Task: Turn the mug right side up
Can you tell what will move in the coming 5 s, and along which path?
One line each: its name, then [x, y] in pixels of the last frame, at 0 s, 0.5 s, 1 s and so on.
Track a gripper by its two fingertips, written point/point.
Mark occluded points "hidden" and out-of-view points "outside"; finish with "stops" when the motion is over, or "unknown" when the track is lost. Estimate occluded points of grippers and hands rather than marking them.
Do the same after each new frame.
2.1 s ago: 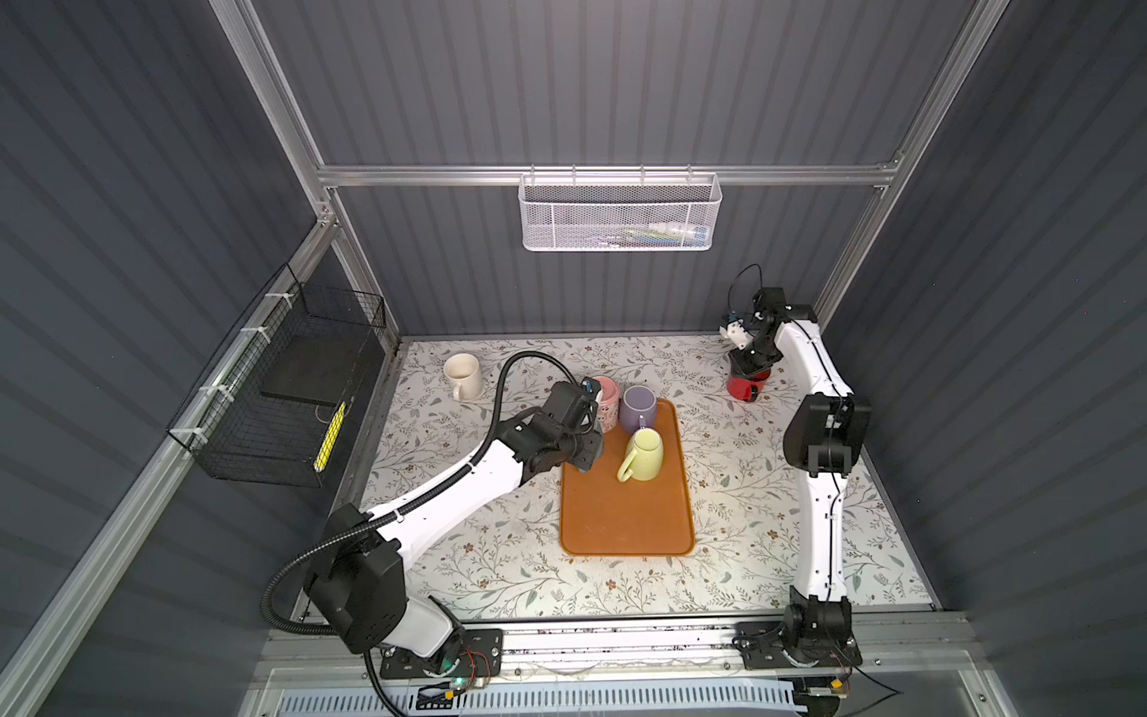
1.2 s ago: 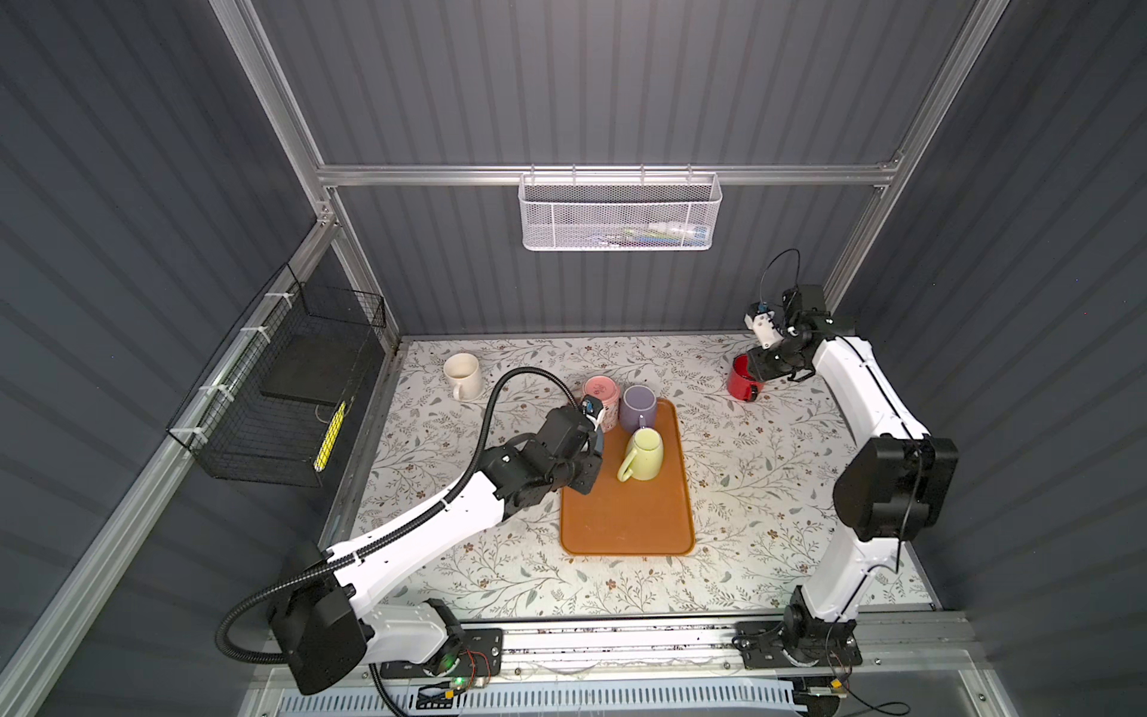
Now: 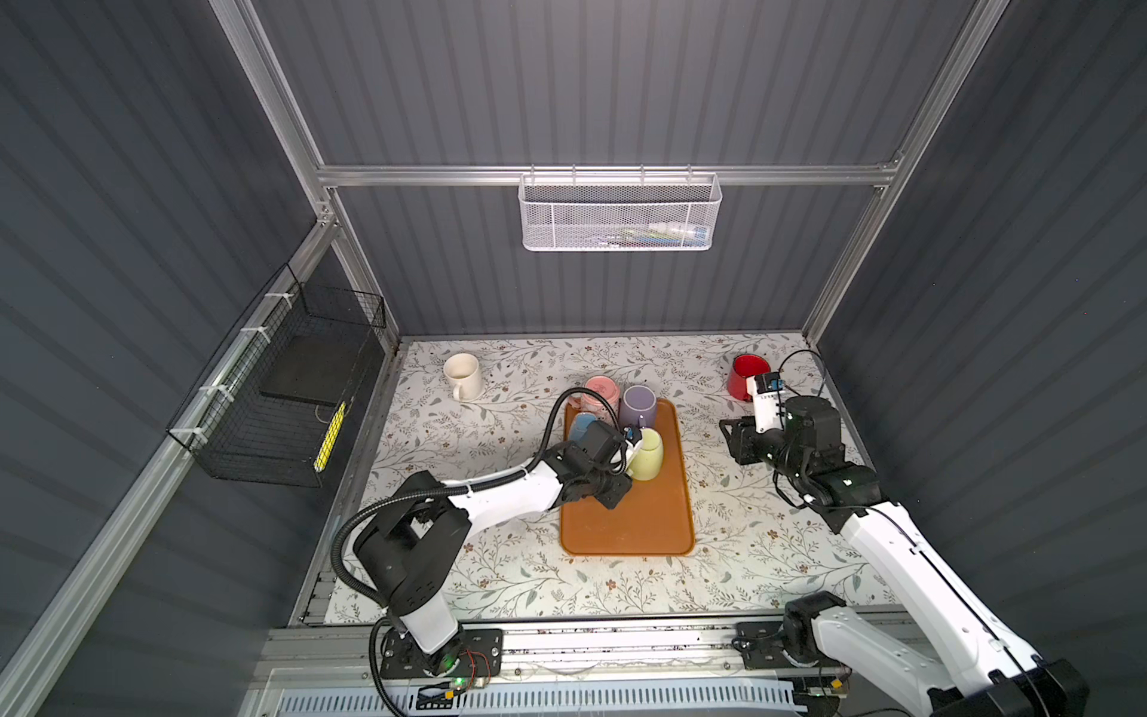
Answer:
light green mug: [643, 454] [643, 454] [643, 454] [644, 454] [646, 454] [647, 454] [647, 454] [647, 452] [648, 451] [649, 450] [649, 428]
robot's left gripper: [614, 475]/[630, 488] [620, 473]/[635, 486] [621, 471]/[635, 483] [624, 468]/[633, 476] [627, 469]/[631, 473] [625, 468]/[632, 474] [619, 473]/[629, 481] [621, 474]/[627, 479] [624, 474]/[628, 478] [626, 473]/[630, 477] [629, 452]/[634, 455]

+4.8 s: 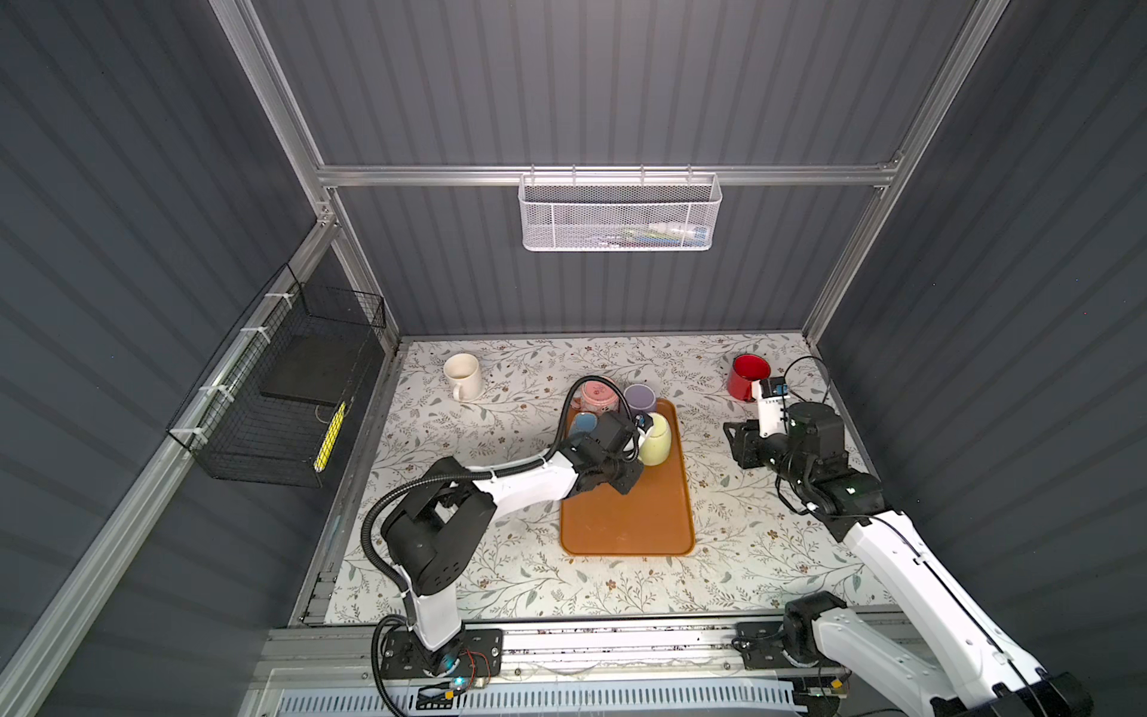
light green mug: [652, 439] [645, 410] [623, 385] [620, 372] [625, 370] [626, 369] [628, 369] [629, 367] [629, 363] stops
robot's left gripper: [630, 462]/[635, 465] [627, 438]/[632, 441] [615, 413]/[619, 415] [620, 408]/[623, 409] [626, 405]/[629, 405] [628, 407]/[631, 408] [629, 410]/[632, 410] [631, 407]/[633, 407] [633, 401]/[635, 401] stops
robot's right gripper: [725, 425]/[747, 423] [727, 424]/[748, 422] [706, 431]/[722, 426] [682, 423]/[690, 415] [663, 409]/[668, 399] [651, 397]/[655, 385] [645, 390]/[647, 379] [641, 386]/[640, 376] [634, 379]/[632, 371] [629, 371]/[628, 366] [628, 370]/[627, 367]

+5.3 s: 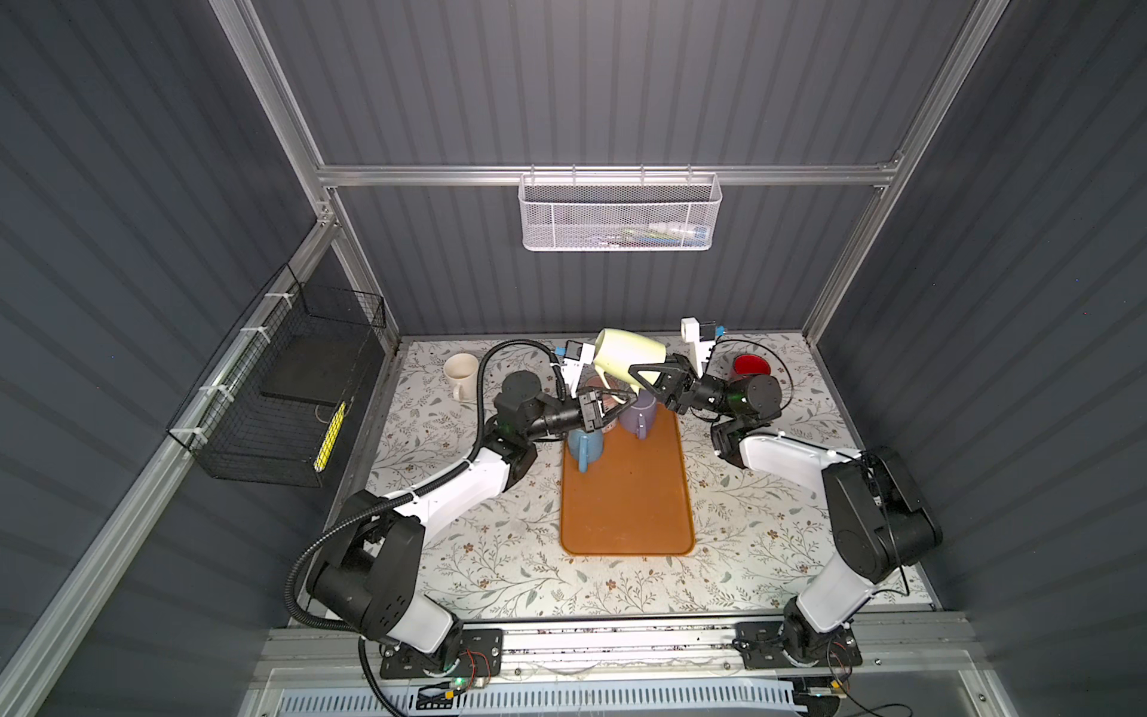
light green mug: [627, 357] [634, 358] [644, 369] [668, 385] [705, 404] [746, 418] [778, 414] [796, 390] [797, 378] stops
robot's left gripper: [635, 398]/[637, 398] [632, 399]/[637, 401] [620, 403]/[629, 406] [608, 405]/[620, 409] [594, 410]/[608, 415] [584, 412]/[599, 417] stops
robot's right gripper: [628, 370]/[627, 367] [632, 360]/[631, 358] [640, 371]/[640, 370] [652, 388]/[653, 387] [696, 401]/[699, 401] [728, 419]/[732, 419] [761, 419]/[765, 419] [782, 394]/[786, 394] [773, 383]/[776, 382] stops

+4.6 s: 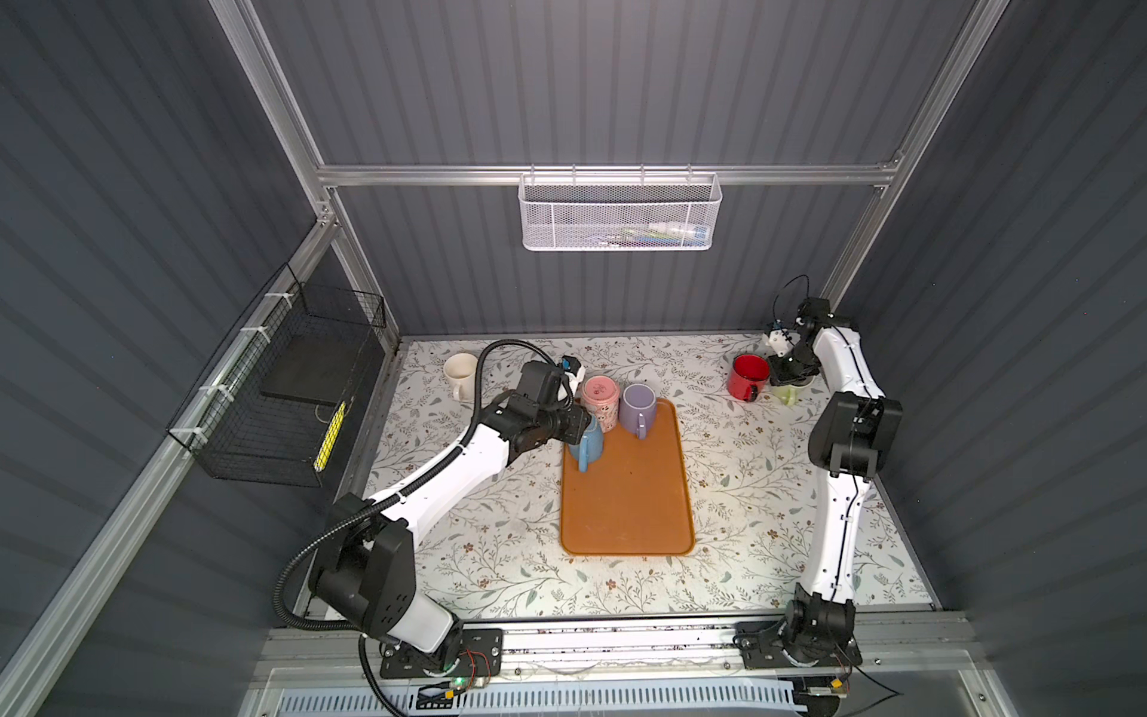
robot's left gripper: [576, 416]/[590, 420] [576, 416]/[590, 420] [576, 416]/[590, 420] [576, 416]/[590, 420] [573, 412]/[588, 417] [558, 414]/[577, 418] [524, 430]/[548, 432] [510, 442]/[539, 443] [504, 457]/[533, 457] [507, 463]/[535, 462] [510, 470]/[537, 468]
robot's right gripper: [770, 383]/[774, 383] [770, 381]/[774, 380] [768, 381]/[774, 380] [768, 376]/[777, 373] [769, 369]/[784, 365] [772, 344]/[793, 339] [719, 357]/[745, 353] [665, 411]/[692, 408] [598, 444]/[626, 439] [578, 457]/[606, 454] [572, 457]/[601, 456]

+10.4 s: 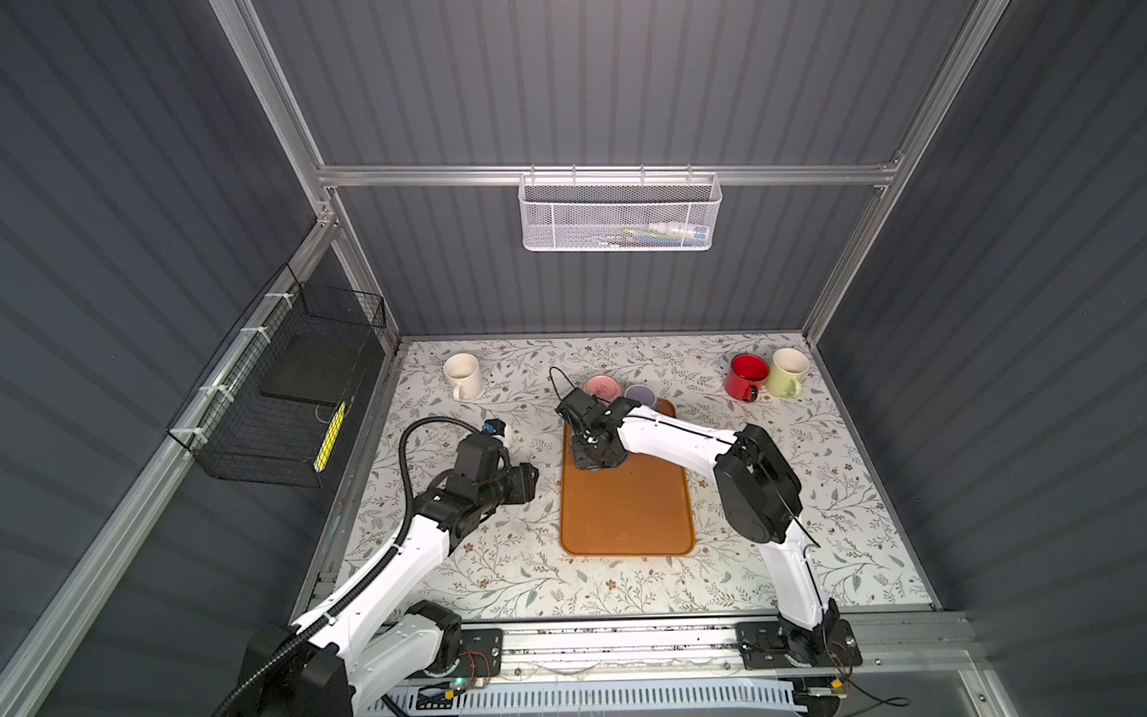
blue mug: hidden hidden [604, 446] [611, 434] [617, 421] [624, 409] [623, 403] [619, 398] [615, 394] stops
robot's left gripper: [510, 474]/[536, 473] [510, 474]/[536, 473] [512, 475]/[538, 473] [521, 469]/[546, 468] [538, 450]/[560, 450] [550, 433]/[569, 434] [571, 415]/[584, 418] [581, 400]/[590, 404] [587, 395]/[593, 399] [603, 395]/[606, 399] [606, 394]/[607, 396]
robot's right gripper: [589, 459]/[596, 458] [596, 464]/[603, 463] [609, 468]/[615, 467] [620, 453]/[626, 452] [627, 444]/[633, 443] [626, 433]/[631, 432] [623, 430]/[627, 430] [618, 426]/[622, 425] [614, 422]/[617, 421] [610, 422]/[612, 421] [606, 426]/[608, 425]

